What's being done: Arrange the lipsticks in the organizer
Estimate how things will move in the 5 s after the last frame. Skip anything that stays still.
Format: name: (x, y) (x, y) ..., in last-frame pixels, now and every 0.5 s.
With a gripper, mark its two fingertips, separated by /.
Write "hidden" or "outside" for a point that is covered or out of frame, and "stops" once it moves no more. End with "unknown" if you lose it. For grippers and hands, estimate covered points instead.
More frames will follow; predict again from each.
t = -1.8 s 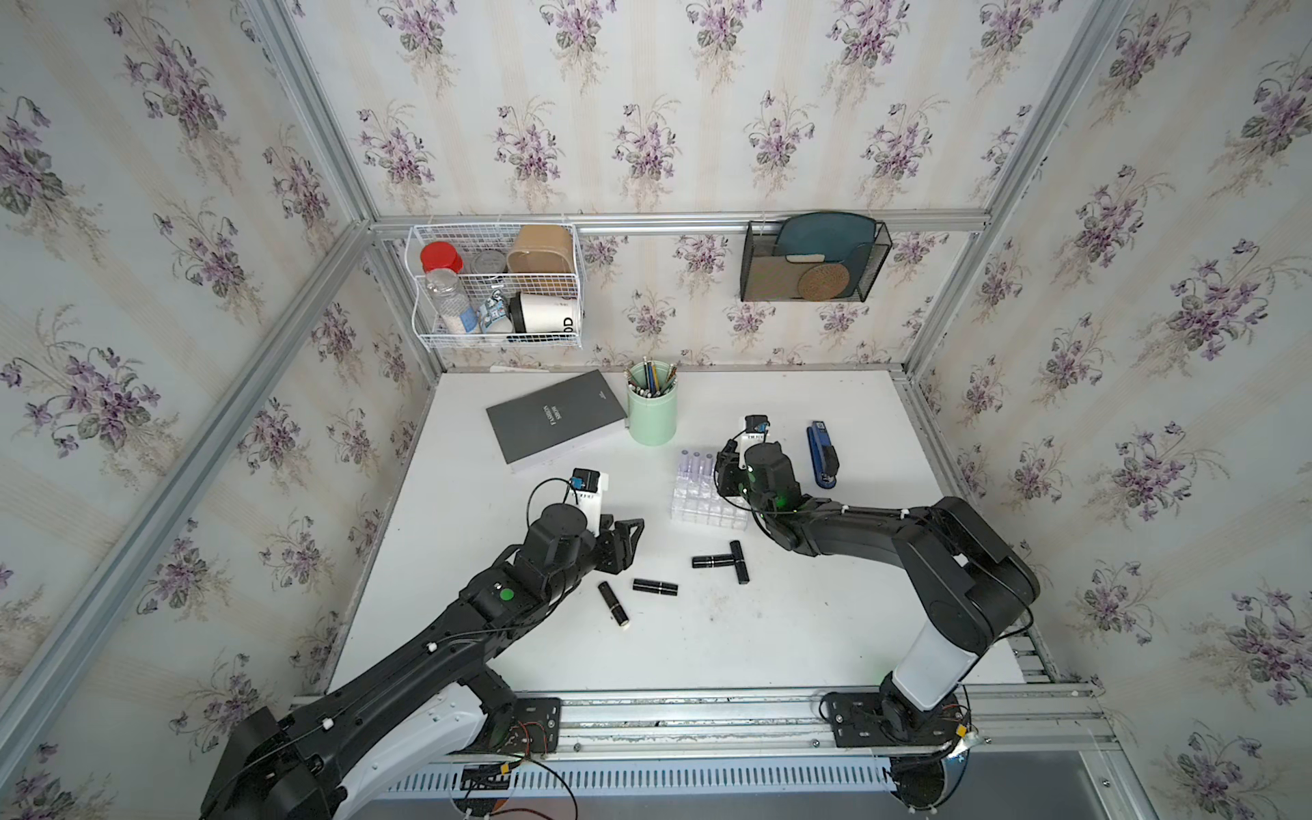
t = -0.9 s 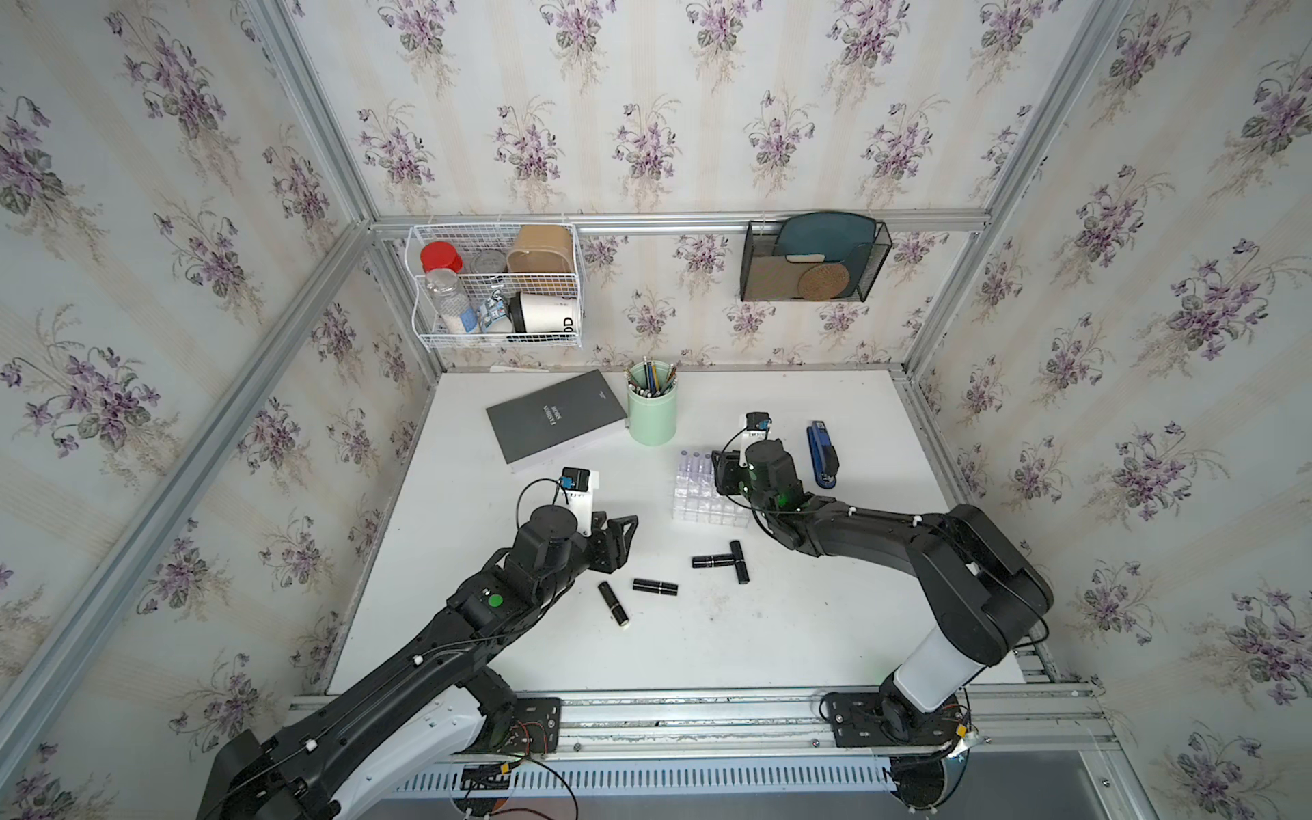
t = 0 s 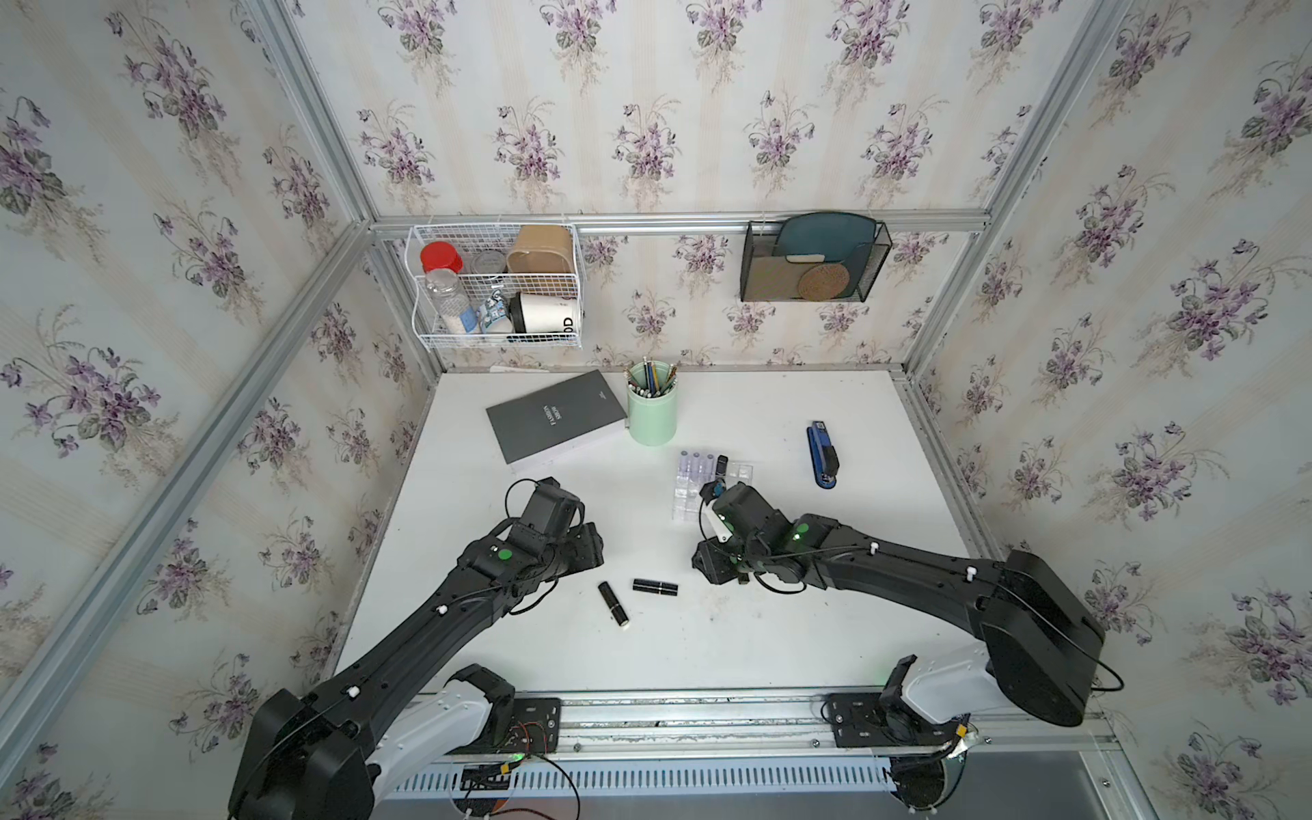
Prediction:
black lipstick: (713, 560) (713, 560) (713, 560) hidden hidden hidden (734, 613) hidden hidden hidden hidden
robot's left gripper: (567, 552)/(601, 542) (585, 551)/(619, 544) (618, 549)/(651, 546) (626, 543)/(658, 542) (625, 546)/(657, 544) (625, 546)/(658, 544) (628, 543)/(659, 542) (630, 539)/(662, 538) (621, 538)/(653, 537) stops
robot's right gripper: (693, 562)/(712, 555) (729, 551)/(750, 545) (732, 541)/(746, 540) (701, 554)/(722, 547) (683, 567)/(711, 557) (701, 596)/(732, 580) (719, 604)/(751, 589) (717, 635)/(752, 619) (741, 638)/(772, 613) (720, 634)/(748, 607) (710, 625)/(737, 597)

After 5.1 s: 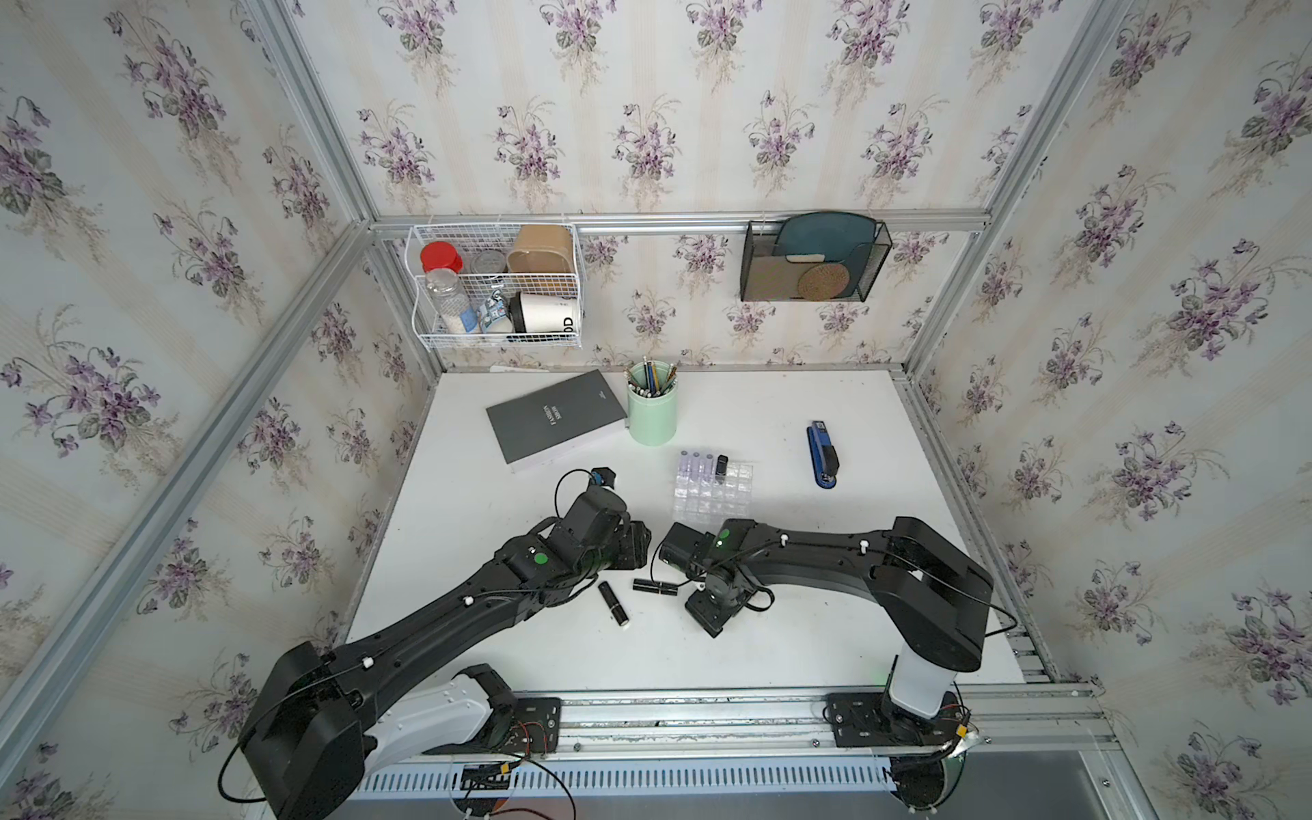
black lipstick: hidden hidden hidden hidden hidden (705, 575) (699, 539) (690, 522) (688, 516) (690, 508) (700, 519)
robot's left gripper: (617, 536)/(649, 536) (618, 535)/(650, 535) (620, 533)/(652, 533) (616, 535)/(648, 535) (604, 533)/(636, 532) (590, 531)/(620, 525) (671, 572)/(698, 579) (686, 539)/(701, 544) (693, 531)/(699, 535) (690, 519)/(697, 525) (692, 520)/(700, 527)
robot's right gripper: (708, 623)/(734, 596) (698, 616)/(726, 589) (692, 612)/(719, 583) (691, 610)/(719, 578) (690, 608)/(708, 586) (694, 598)/(702, 592) (695, 525)/(704, 525) (683, 514)/(688, 516) (674, 510)/(685, 512) (684, 505)/(698, 506) (682, 499)/(689, 500)

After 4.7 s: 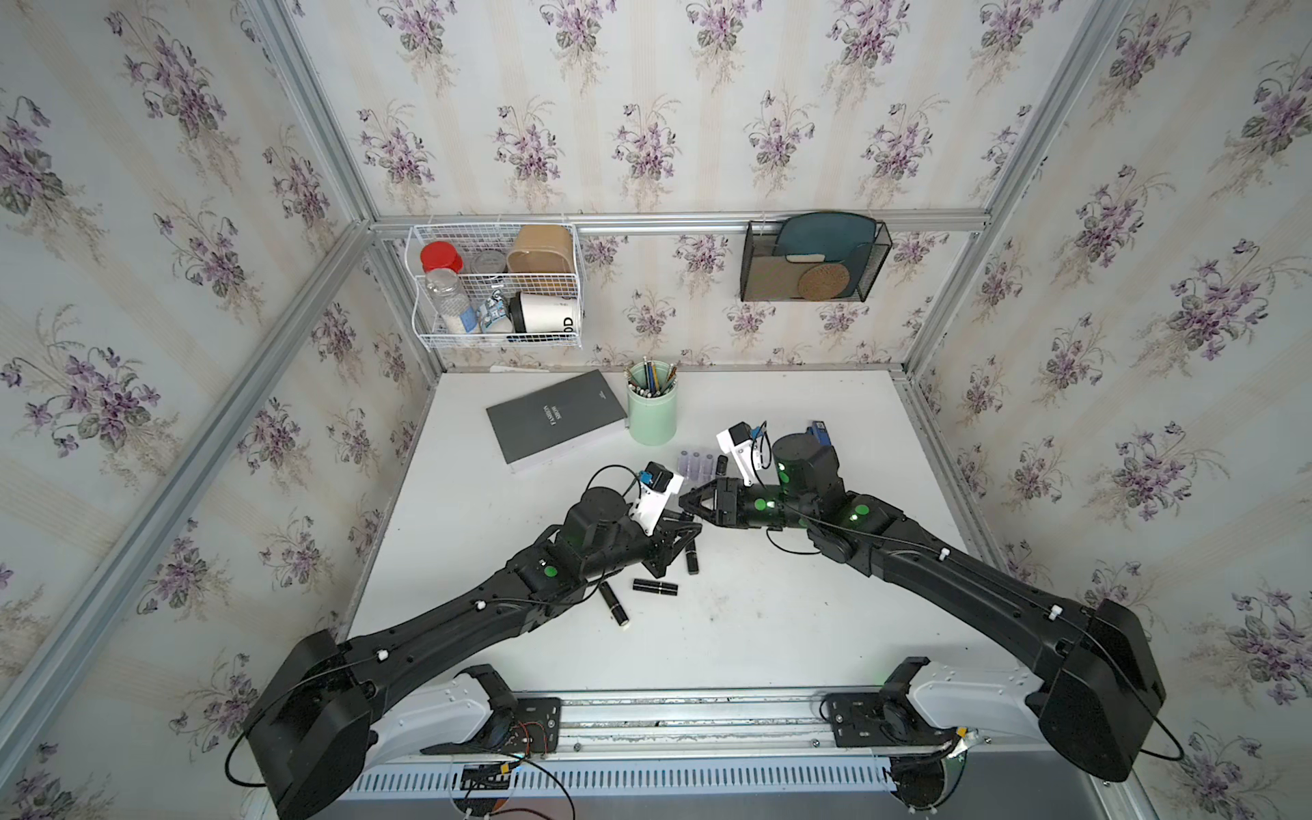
black lipstick: (691, 504) (706, 529) (721, 553) (734, 509) (742, 462) (736, 463) stops
black lipstick: (691, 551) (691, 551) (691, 551) (691, 551) (691, 551) (691, 551) (691, 551) (691, 551) (691, 551) hidden (664, 560)
robot's left gripper: (693, 522)/(701, 528) (680, 508)/(706, 529) (608, 497)/(644, 505) (605, 495)/(639, 497) (603, 506)/(635, 503) (601, 508)/(633, 505) (600, 508)/(632, 505) (568, 505)/(605, 499) (590, 548)/(623, 540) (591, 538)/(623, 531) (631, 543)/(653, 532)
robot's right gripper: (680, 501)/(692, 503) (686, 495)/(693, 496) (694, 511)/(705, 501) (742, 430)/(754, 427) (740, 446)/(750, 447) (734, 449)/(745, 451) (721, 452)/(740, 453) (696, 499)/(721, 497) (678, 541)/(702, 538) (682, 555)/(697, 551) (673, 571)/(680, 561)

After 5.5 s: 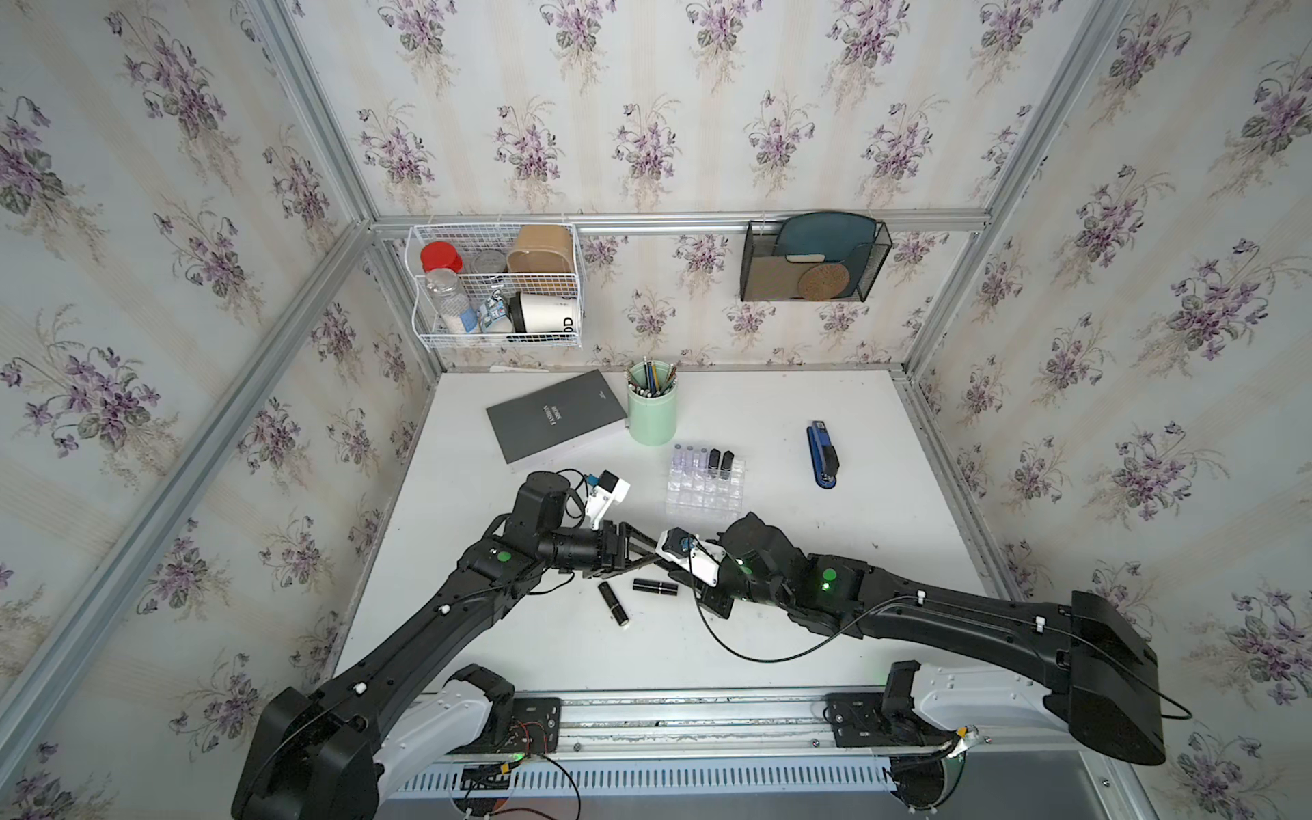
black lipstick: (660, 560) (662, 564) (674, 525) (687, 490) (697, 487) (698, 492) (703, 473) (741, 433) (760, 460) (746, 460) hidden
robot's left gripper: (653, 558)/(665, 553) (658, 563)/(665, 561) (658, 546)/(663, 544) (674, 495)/(679, 496) (695, 493)/(700, 495) (700, 497)/(706, 499) (647, 466)/(672, 478) (626, 474)/(651, 479) (591, 482)/(621, 477) stops
robot's right gripper: (670, 575)/(674, 563) (666, 572)/(670, 559) (669, 553)/(686, 523) (716, 494)/(730, 506) (715, 476)/(715, 491) (719, 475)/(717, 487) (718, 452)/(714, 460) (744, 402)/(744, 408) (767, 441)/(777, 444) (746, 438)/(756, 440) (737, 442)/(747, 444)

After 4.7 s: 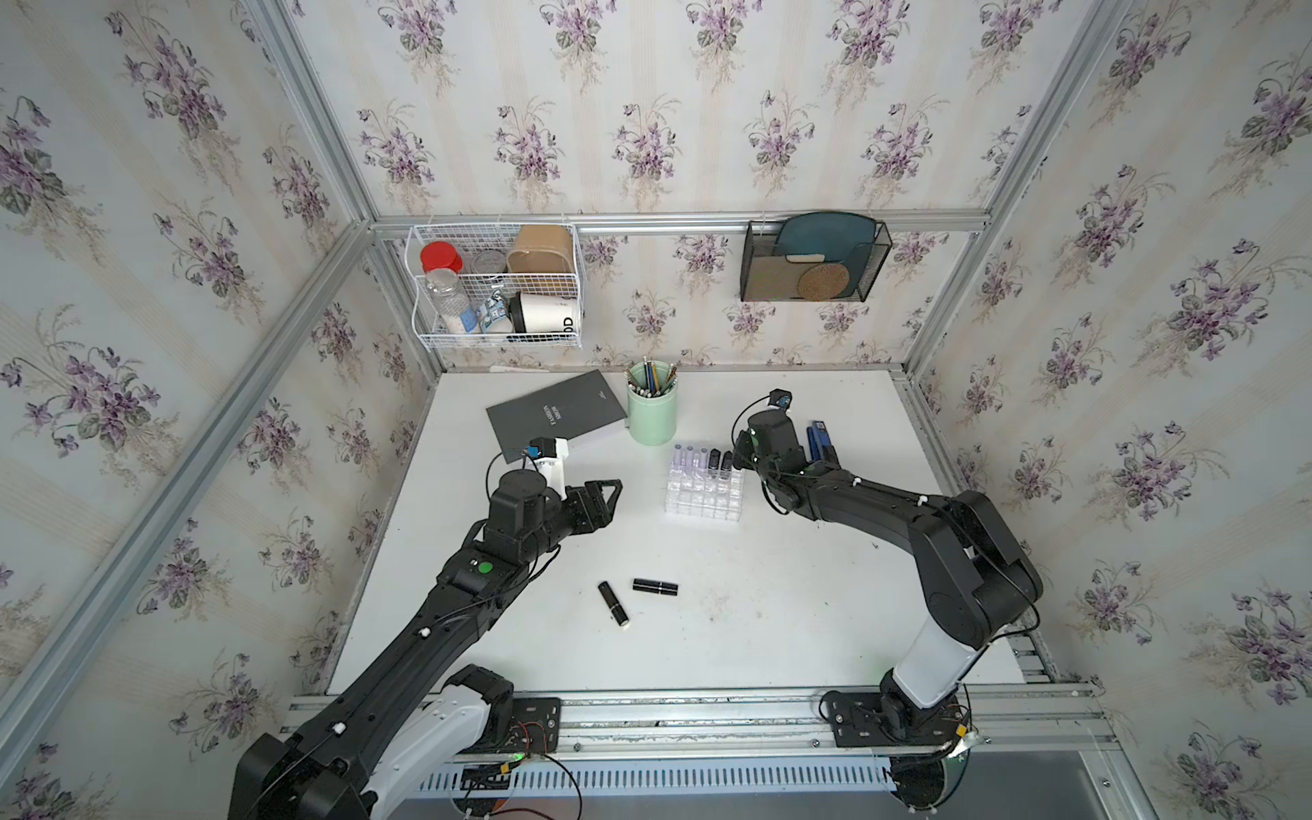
black lipstick: (613, 603) (613, 603) (613, 603) (613, 603) (613, 603) hidden (643, 522) (667, 500) (659, 499) (662, 506) (673, 505)
robot's left gripper: (591, 490)/(621, 484) (573, 480)/(606, 475) (527, 494)/(564, 480) (513, 543)/(547, 523) (507, 552)/(540, 530) (507, 548)/(539, 525) (574, 519)/(607, 510) (660, 522)/(680, 525) (665, 514)/(671, 516) (669, 520)/(676, 526) (667, 512)/(680, 526)
robot's right gripper: (744, 435)/(754, 437) (734, 445)/(744, 446) (719, 442)/(739, 444) (617, 574)/(635, 561) (599, 603)/(616, 587) (600, 594)/(608, 587) (637, 510)/(646, 506) (657, 482)/(664, 483) (652, 476)/(663, 479) (656, 494)/(670, 492) (665, 493)/(671, 494)

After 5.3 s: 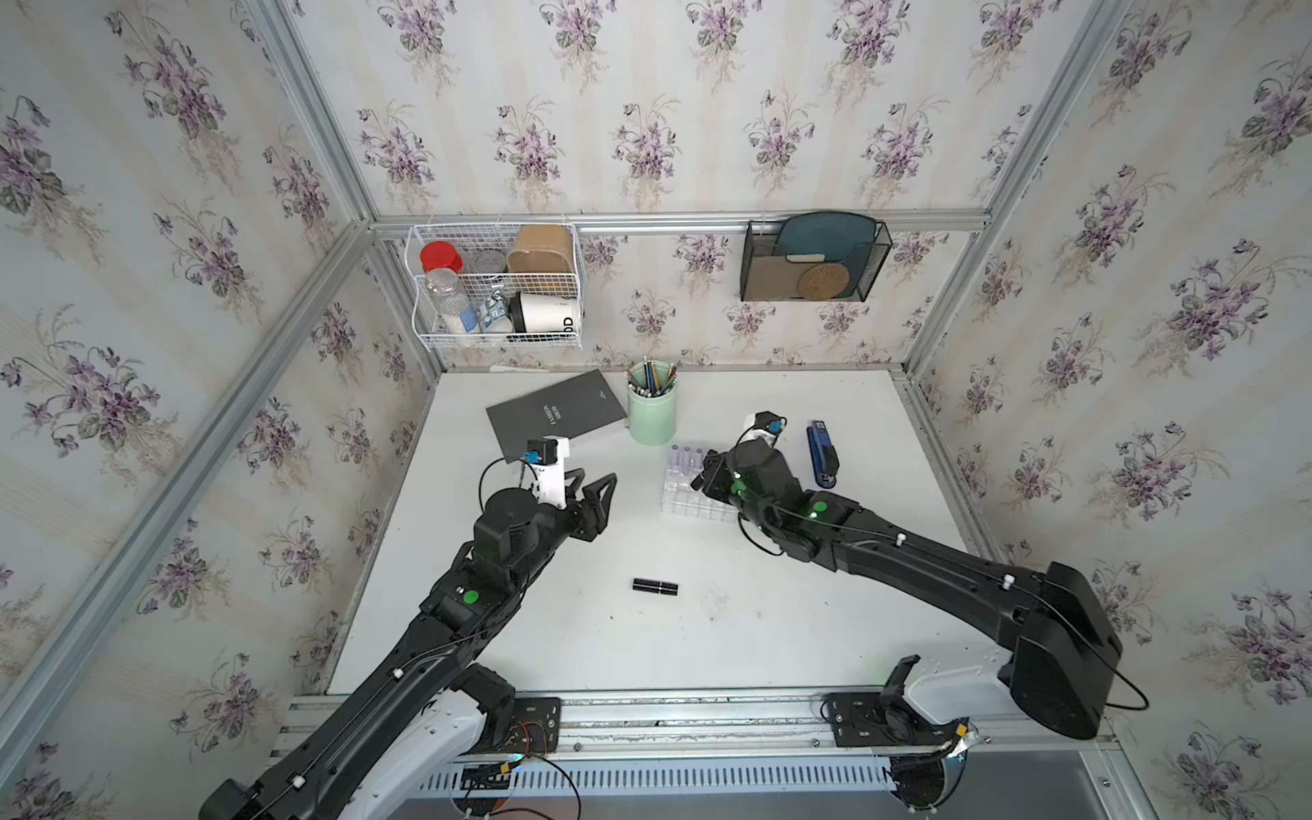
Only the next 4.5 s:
black lipstick: (701, 480) hidden hidden hidden hidden hidden (672, 469) stops
robot's left gripper: (586, 473)/(616, 478) (548, 489)/(577, 486) (547, 492)/(574, 488) (548, 493)/(574, 489) (550, 492)/(575, 489) (547, 491)/(573, 487) (551, 516)/(578, 509) (557, 528)/(584, 520) (555, 538)/(583, 530) (558, 543)/(584, 534)
robot's right gripper: (706, 460)/(715, 464) (679, 449)/(689, 451) (675, 451)/(685, 454) (675, 454)/(685, 457) (671, 454)/(683, 457) (669, 448)/(688, 452) (669, 481)/(689, 480) (661, 543)/(680, 534) (647, 595)/(667, 576) (649, 594)/(668, 574)

